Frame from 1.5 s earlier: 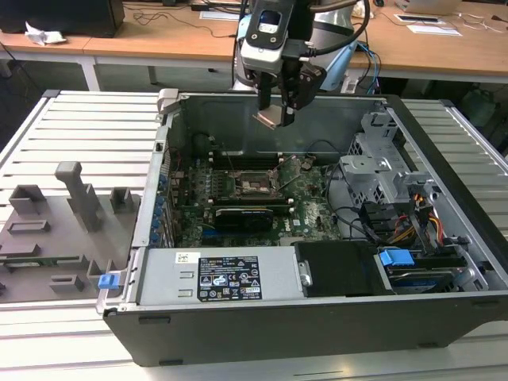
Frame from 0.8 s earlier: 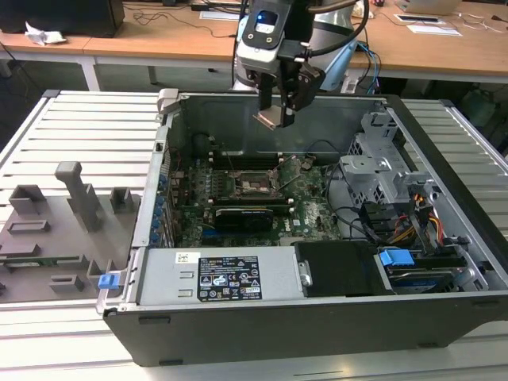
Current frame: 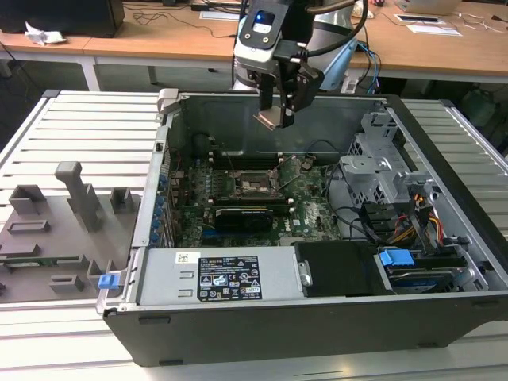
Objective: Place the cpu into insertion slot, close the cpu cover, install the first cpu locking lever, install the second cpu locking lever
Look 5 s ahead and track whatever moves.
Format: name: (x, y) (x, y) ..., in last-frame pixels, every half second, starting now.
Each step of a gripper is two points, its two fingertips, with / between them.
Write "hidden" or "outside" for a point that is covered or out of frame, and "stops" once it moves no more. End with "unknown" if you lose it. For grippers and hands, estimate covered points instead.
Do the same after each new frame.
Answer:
gripper: (284, 126)/(267, 112) (284, 127)/(267, 113) (284, 128)/(268, 113) (284, 129)/(270, 113) (283, 130)/(271, 114) (283, 131)/(271, 115) (282, 134)/(271, 118) stops

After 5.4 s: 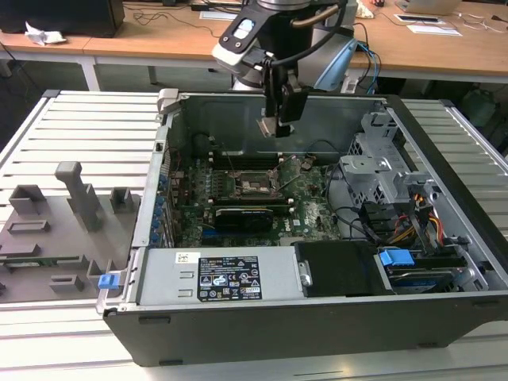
silver CPU chip: (275, 125) (276, 125) (276, 125) (276, 126) (276, 127) (276, 128) (276, 130) (275, 134) (274, 138) (273, 142) (272, 146)
gripper: (281, 137)/(273, 120) (281, 138)/(273, 121) (280, 138)/(274, 121) (280, 138)/(274, 121) (280, 139)/(275, 122) (279, 140)/(275, 123) (279, 142)/(275, 125) (278, 145)/(274, 128) (278, 150)/(274, 132) (277, 154)/(273, 137) (276, 156)/(274, 139)

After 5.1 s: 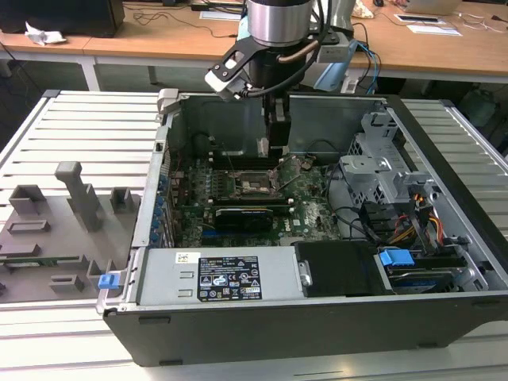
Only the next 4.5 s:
silver CPU chip: (272, 147) (268, 150) (265, 154) (263, 158) (262, 162) (261, 166) (260, 170) (260, 173) (259, 176) (258, 178)
gripper: (275, 158)/(273, 140) (272, 161)/(270, 144) (267, 165)/(265, 148) (264, 172)/(262, 155) (264, 174)/(262, 157) (263, 177)/(261, 160) (261, 182)/(259, 165) (260, 184)/(258, 167) (259, 187)/(257, 171) (258, 188)/(257, 172)

